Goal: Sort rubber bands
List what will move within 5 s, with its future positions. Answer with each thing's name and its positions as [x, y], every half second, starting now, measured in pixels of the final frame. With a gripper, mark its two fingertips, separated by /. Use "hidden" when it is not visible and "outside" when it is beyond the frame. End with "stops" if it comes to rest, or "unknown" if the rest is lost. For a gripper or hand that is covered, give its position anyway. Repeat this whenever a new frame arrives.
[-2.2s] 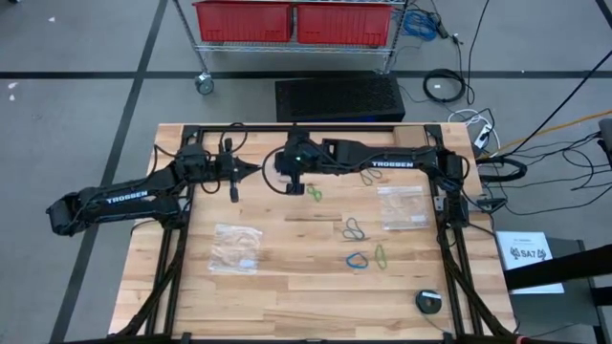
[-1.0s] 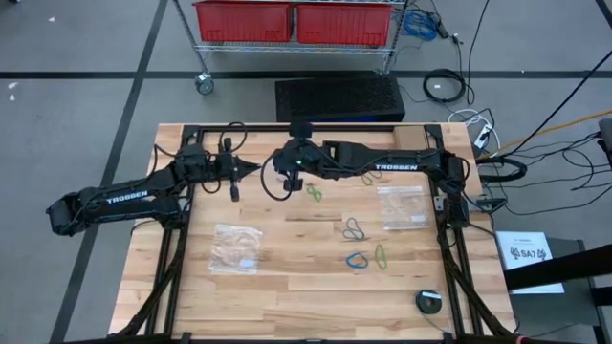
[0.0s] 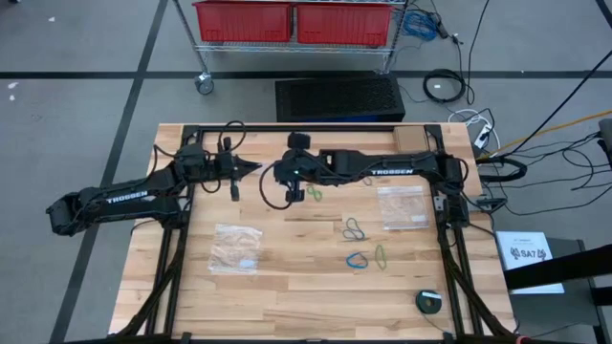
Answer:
robot's right gripper: [279, 167]/[279, 167] [277, 169]/[277, 169] [276, 173]/[276, 165] [310, 168]/[310, 161] [349, 174]/[351, 169] [361, 173]/[368, 163] [358, 176]/[368, 165] [364, 177]/[364, 176] [353, 180]/[353, 180] [317, 170]/[317, 170] [293, 168]/[293, 168]

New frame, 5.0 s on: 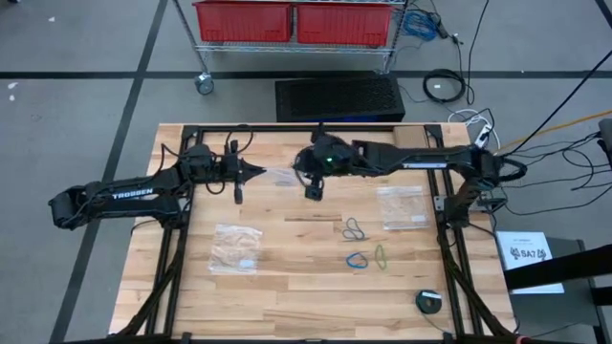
gray rubber band: [354, 229] [354, 229] [354, 229] [354, 229] [354, 229] hidden hidden hidden hidden hidden [294, 178]
robot's right gripper: [293, 168]/[293, 168] [278, 174]/[278, 174] [275, 180]/[275, 173] [296, 187]/[296, 181] [343, 210]/[343, 210] [356, 240]/[357, 238] [357, 244]/[363, 231] [358, 234]/[360, 229] [355, 230]/[355, 230] [326, 204]/[326, 204] [298, 169]/[298, 169]

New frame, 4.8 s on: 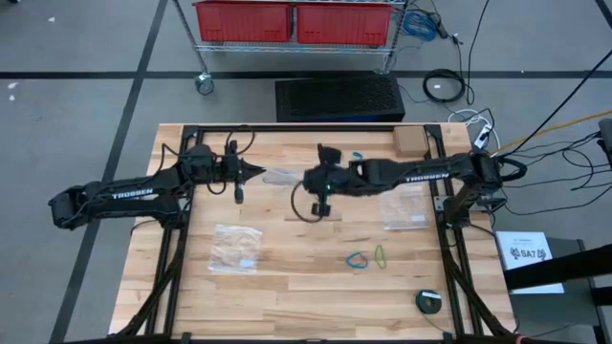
clear zip bag: [284, 178] [284, 178] [285, 178] [286, 178] [287, 178] [286, 178] [285, 178] [286, 179] [286, 182] [285, 189] [284, 196]
gray rubber band: [275, 178] [275, 178] [278, 178] [280, 178] [280, 179] [280, 179] [279, 179] [280, 179] [281, 182] [281, 187] [281, 192]
gray rubber band: [299, 183] [285, 171] [280, 169] [279, 169] [281, 170] hidden hidden hidden hidden hidden [284, 194]
robot's left gripper: [265, 170]/[265, 170] [265, 170]/[265, 170] [269, 171]/[269, 171] [270, 171]/[270, 171] [270, 171]/[270, 171] [270, 171]/[270, 171] [270, 171]/[270, 171] [271, 172]/[271, 172] [271, 173]/[271, 173] [270, 172]/[270, 172] [268, 198]/[268, 198]
robot's right gripper: [305, 179]/[305, 179] [291, 165]/[291, 165] [288, 164]/[288, 164] [288, 164]/[288, 164] [287, 165]/[287, 165] [288, 173]/[288, 173] [289, 172]/[289, 172] [288, 182]/[290, 177] [285, 177]/[287, 166] [331, 191]/[331, 191] [338, 218]/[338, 218]

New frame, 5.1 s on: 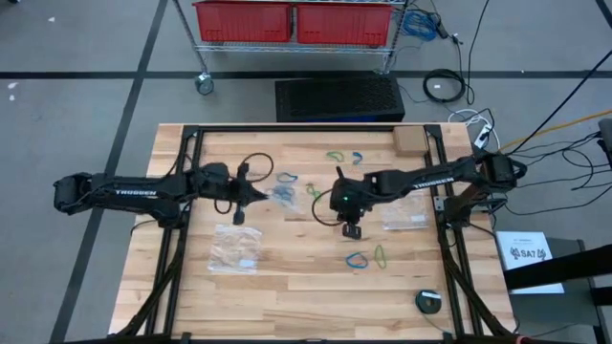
clear zip bag: [284, 198] [245, 156] [244, 158] [250, 174] [257, 190] [258, 193] [255, 193] [250, 192] [250, 189] stops
clear zip bag with white label: [235, 249] [235, 249] [235, 249] [235, 249] [235, 249] [235, 249] [235, 249] [241, 248] [255, 244] [270, 241] [285, 233]
gray rubber band: [281, 193] hidden hidden hidden hidden hidden [241, 190] [237, 188] [238, 187] stops
gray rubber band: [284, 194] hidden hidden hidden hidden hidden [242, 191] [239, 190] [240, 188] stops
blue rubber band: [287, 178] [265, 153] [264, 152] [264, 152] [264, 152] [264, 152] hidden hidden hidden hidden [264, 152]
robot's left gripper: [267, 197]/[267, 197] [245, 143]/[245, 143] [236, 150]/[236, 150] [239, 172]/[239, 172] [275, 198]/[275, 201] [279, 193]/[280, 202] [263, 177]/[263, 179] [242, 168]/[242, 168] [239, 214]/[239, 214] [247, 238]/[247, 238] [299, 205]/[299, 205]
robot's right gripper: [337, 221]/[337, 221] [336, 219]/[336, 219] [337, 219]/[337, 219] [337, 219]/[337, 219] [339, 220]/[339, 220] [340, 220]/[340, 220] [341, 220]/[341, 220] [341, 220]/[341, 220] [338, 224]/[338, 224] [336, 233]/[336, 233] [331, 237]/[331, 237]

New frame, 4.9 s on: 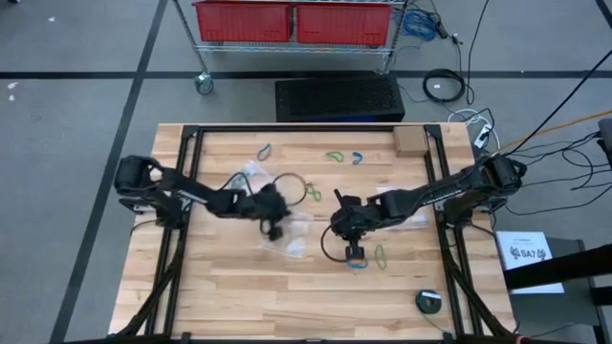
clear zip bag with white label: [285, 233] [287, 231] [282, 229] [300, 233] [313, 232] [312, 217] [311, 208] [310, 204] [309, 199] [320, 222] [327, 223]
robot's left gripper: [292, 212]/[292, 212] [291, 197]/[291, 198] [271, 210]/[271, 210] [260, 224]/[260, 224] [257, 213]/[257, 213] [275, 206]/[275, 207] [280, 190]/[280, 200] stops
robot's right gripper: [336, 236]/[336, 236] [306, 250]/[305, 242] [286, 258]/[286, 248] [290, 247]/[290, 247] [306, 227]/[306, 227] [321, 210]/[321, 210] [316, 200]/[316, 200] [315, 196]/[315, 196] [315, 196]/[315, 196] [312, 195]/[312, 195] [320, 220]/[320, 213]

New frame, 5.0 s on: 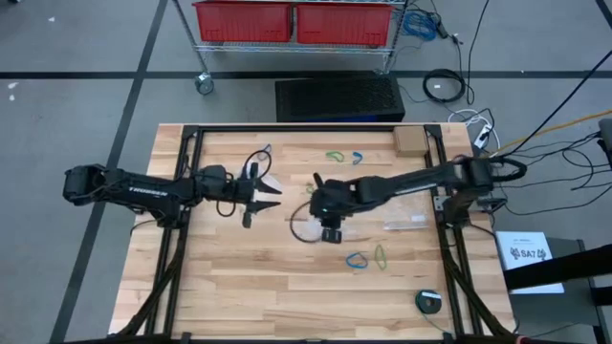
clear zip bag with white label: [327, 223] [327, 223] [327, 223] [327, 222] [325, 217] [314, 201] [310, 196] stops
robot's left gripper: [282, 193]/[281, 203] [281, 195]/[280, 204] [281, 191]/[281, 201] [281, 191]/[281, 200] [281, 189]/[281, 199] [280, 181]/[281, 191] [283, 185]/[283, 194] [289, 190]/[289, 198] [288, 192]/[286, 201] [287, 196]/[285, 205] [287, 190]/[286, 199]
robot's right gripper: [320, 220]/[320, 213] [323, 221]/[324, 214] [326, 220]/[326, 220] [337, 220]/[338, 212] [336, 216]/[336, 216] [335, 196]/[335, 196] [335, 189]/[335, 189] stops

